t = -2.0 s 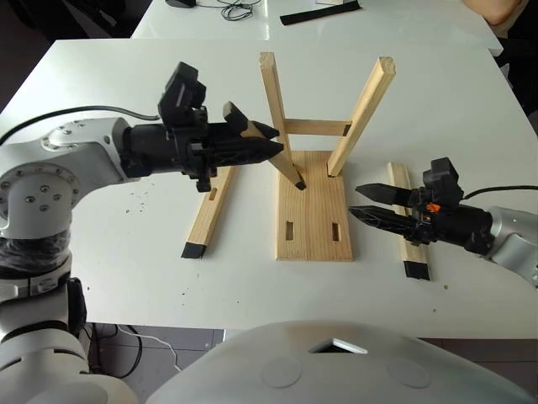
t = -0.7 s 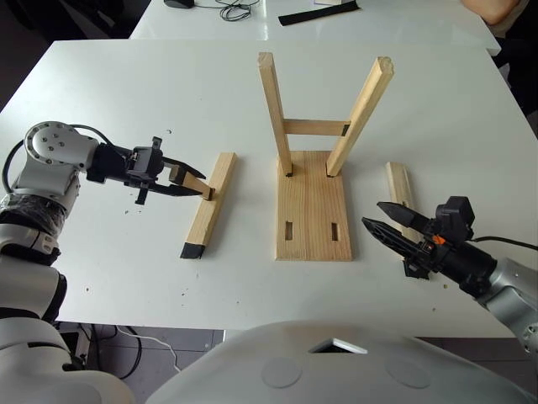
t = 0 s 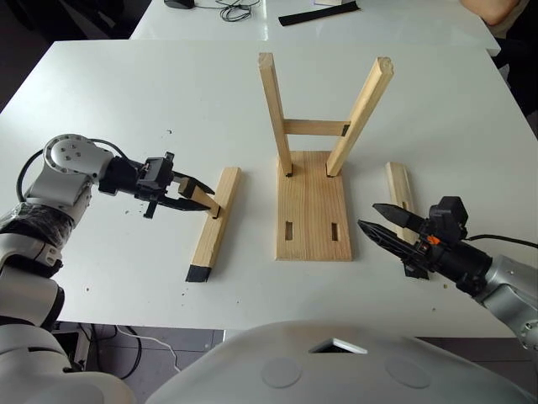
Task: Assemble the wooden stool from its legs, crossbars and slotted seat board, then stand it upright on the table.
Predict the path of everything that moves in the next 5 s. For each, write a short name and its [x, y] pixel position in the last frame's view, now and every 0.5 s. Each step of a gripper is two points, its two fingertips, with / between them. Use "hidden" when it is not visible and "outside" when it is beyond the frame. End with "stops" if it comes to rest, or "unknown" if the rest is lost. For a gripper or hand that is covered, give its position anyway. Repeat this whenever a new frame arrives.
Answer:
short wooden crossbar: [199, 197] [215, 195] [230, 180] [234, 190] [240, 183] [241, 182] [240, 182] [240, 182] [240, 182] [240, 185] [251, 183]
wooden leg with black tip: [214, 224] [231, 222] [243, 205] [247, 219] [251, 213] stops
left gripper: [215, 194]/[211, 208] [230, 191]/[228, 205] [243, 174]/[245, 188] [242, 186]/[244, 202] [227, 178]/[236, 201] [238, 127]/[247, 148] [263, 107]/[273, 125] [273, 111]/[283, 129] [278, 119]/[290, 136] [272, 230]/[278, 252] [262, 246]/[267, 269]
right gripper: [372, 205]/[357, 221] [369, 203]/[355, 220] [367, 201]/[353, 218] [367, 203]/[352, 220] [367, 206]/[353, 223] [369, 203]/[355, 221] [363, 198]/[350, 217] [360, 197]/[348, 216] [357, 196]/[346, 216] [372, 205]/[357, 222] [370, 206]/[355, 223]

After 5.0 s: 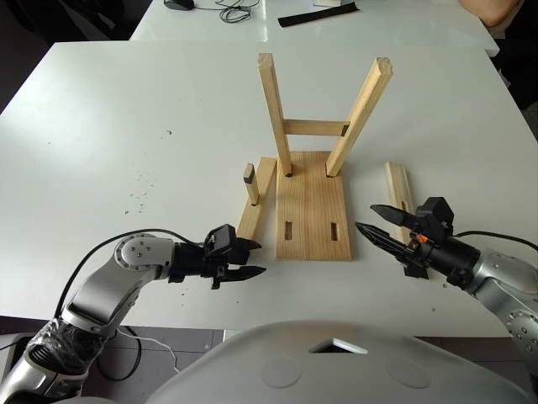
short wooden crossbar: [251, 183] [240, 176] [238, 175] [234, 173] [234, 169] [200, 122] hidden [273, 55] [281, 71] [284, 87] [281, 92]
wooden leg with black tip: [254, 210] [245, 203] [245, 202] [244, 200] [247, 193] [225, 146] [222, 65] [326, 75] [385, 121] [380, 132] [379, 132]
left gripper: [262, 246]/[267, 269] [224, 200]/[233, 219] [224, 203]/[245, 217] [224, 207]/[246, 215] [227, 205]/[249, 211] [206, 165]/[230, 170] [203, 78]/[234, 91] [262, 105]/[287, 133] [299, 157]/[318, 193] [301, 165]/[321, 199] [302, 167]/[322, 201]
right gripper: [370, 206]/[355, 223] [377, 219]/[361, 233] [383, 213]/[366, 227] [381, 206]/[365, 223] [378, 203]/[363, 220] [378, 200]/[362, 217] [389, 171]/[375, 191] [380, 144]/[377, 174] [362, 140]/[359, 175] [353, 135]/[348, 170] [346, 126]/[347, 162]

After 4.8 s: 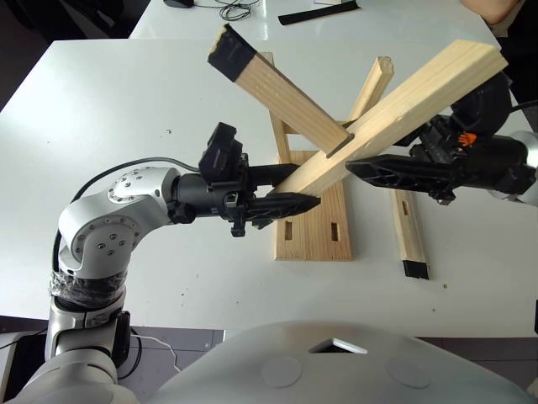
short wooden crossbar: [282, 92] [281, 92] [302, 100] [323, 109] [325, 169] [319, 200] [322, 207] [322, 207] [316, 208] [310, 208] [303, 204]
wooden leg with black tip: [378, 133] [381, 130] [394, 128] [407, 126] [394, 173] [388, 202] [392, 207] [387, 204] [378, 205] [369, 206] [363, 201]
wooden stool seat with two legs: [318, 170] [318, 170] [318, 170] [318, 170] [318, 170] [318, 170] [318, 170] [322, 169] [317, 170] [310, 170] [304, 168]
left gripper: [302, 167]/[321, 200] [303, 167]/[323, 202] [296, 180]/[310, 211] [289, 192]/[298, 220] [280, 197]/[286, 225] [257, 191]/[262, 215] [249, 189]/[255, 211] [252, 187]/[257, 209] [251, 185]/[257, 206] [251, 182]/[256, 203] [247, 175]/[253, 195]
right gripper: [349, 128]/[345, 165] [343, 124]/[351, 157] [359, 123]/[361, 154] [375, 123]/[372, 150] [370, 168]/[366, 195] [362, 195]/[360, 223] [366, 198]/[365, 228] [362, 197]/[363, 224] [355, 198]/[356, 225] [347, 199]/[348, 225] [346, 200]/[346, 224]

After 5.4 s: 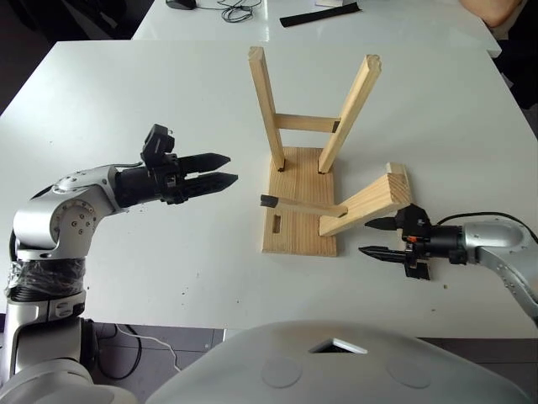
wooden leg with black tip: [408, 220] [407, 220] [416, 218] [430, 171] [443, 95] [455, 18] [457, 13] [443, 35] [422, 56] [389, 66] [368, 74]
left gripper: [231, 159]/[239, 177] [207, 161]/[217, 178] [199, 151]/[212, 169] [227, 114]/[245, 128] [277, 62]/[298, 70] [326, 10]/[351, 12] [374, 0]/[399, 0] [401, 0]/[425, 3] [401, 0]/[421, 20] [402, 3]/[421, 39] [400, 14]/[414, 54]
right gripper: [364, 224]/[358, 248] [423, 215]/[390, 228] [428, 233]/[395, 235] [432, 187]/[404, 191] [444, 102]/[417, 112] [456, 17]/[430, 33] [430, 20]/[442, 41] [410, 59]/[423, 87] [399, 94]/[413, 128] [397, 108]/[401, 147] [396, 118]/[393, 160]

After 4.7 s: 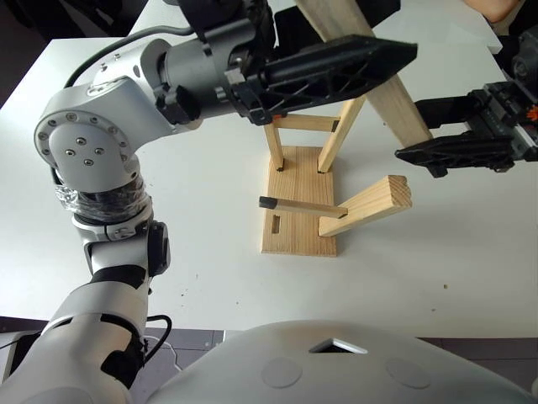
short wooden crossbar: [303, 206] [303, 206] [303, 206] [305, 207] [303, 207] [303, 207] [310, 208] [311, 208] [313, 209] [316, 211] [320, 213]
wooden leg with black tip: [366, 205] [366, 205] [366, 205] [368, 207] [366, 206] [366, 206] [372, 205] [374, 205] [377, 207] [380, 209] [384, 213]
wooden leg with black tip: [373, 72] [365, 76] [356, 81] [357, 4] [195, 57] [199, 146] [218, 187] [232, 199] [240, 199] [246, 196] [253, 195]
wooden stool seat with two legs: [305, 165] [305, 165] [305, 165] [305, 165] [305, 165] [306, 165] [307, 166] [308, 166] [310, 167] [313, 168] [318, 170]
left gripper: [401, 4]/[418, 49] [400, 21]/[412, 57] [388, 32]/[400, 59] [334, 0]/[348, 0] [218, 15]/[222, 47] [228, 129]/[232, 156] [249, 174]/[253, 204] [261, 186]/[264, 216] [267, 187]/[269, 216] [273, 187]/[273, 215] [280, 188]/[279, 215]
right gripper: [397, 111]/[395, 153] [395, 122]/[392, 165] [389, 114]/[389, 158] [403, 116]/[399, 172] [449, 188]/[426, 232] [445, 195]/[424, 239] [434, 193]/[418, 241] [425, 192]/[412, 241] [422, 192]/[407, 242] [420, 192]/[402, 244] [414, 192]/[396, 246]

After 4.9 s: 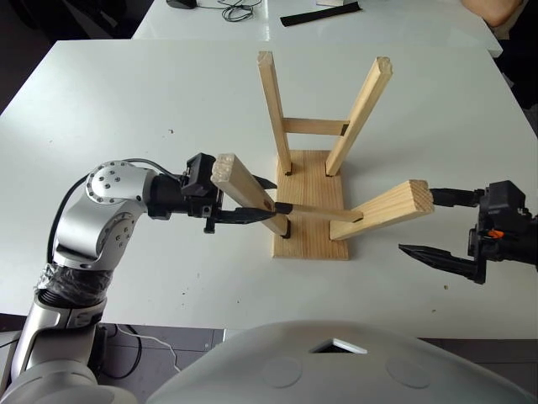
short wooden crossbar: [319, 212] [324, 215] [329, 203] [334, 193] [339, 186] [343, 181] [344, 180] [346, 179] [344, 180] [337, 175] [321, 169]
wooden leg with black tip: [382, 211] [390, 220] [393, 203] [395, 190] [399, 181] [401, 174] [403, 175] [405, 176] [401, 173] [392, 165] [375, 156]
wooden leg with black tip: [251, 194] [261, 199] [271, 188] [280, 180] [286, 176] [291, 173] [293, 171] [296, 168] [296, 170] [289, 166] [274, 162]
wooden stool seat with two legs: [316, 169] [324, 173] [325, 165] [326, 158] [327, 153] [329, 149] [330, 148] [333, 146] [331, 147] [323, 144] [309, 138]
left gripper: [278, 187]/[277, 214] [289, 194]/[288, 221] [296, 183]/[296, 208] [302, 175]/[303, 199] [307, 170]/[309, 194] [310, 166]/[314, 190] [312, 164]/[315, 188] [315, 163]/[317, 187] [315, 165]/[317, 189] [307, 160]/[310, 182] [277, 177]/[280, 200]
right gripper: [418, 192]/[398, 246] [398, 194]/[386, 245] [397, 180]/[380, 229] [386, 164]/[365, 208] [363, 145]/[336, 179] [349, 127]/[316, 151] [367, 102]/[327, 120] [373, 88]/[331, 101] [352, 130]/[315, 143] [460, 47]/[424, 53] [536, 18]/[506, 19]

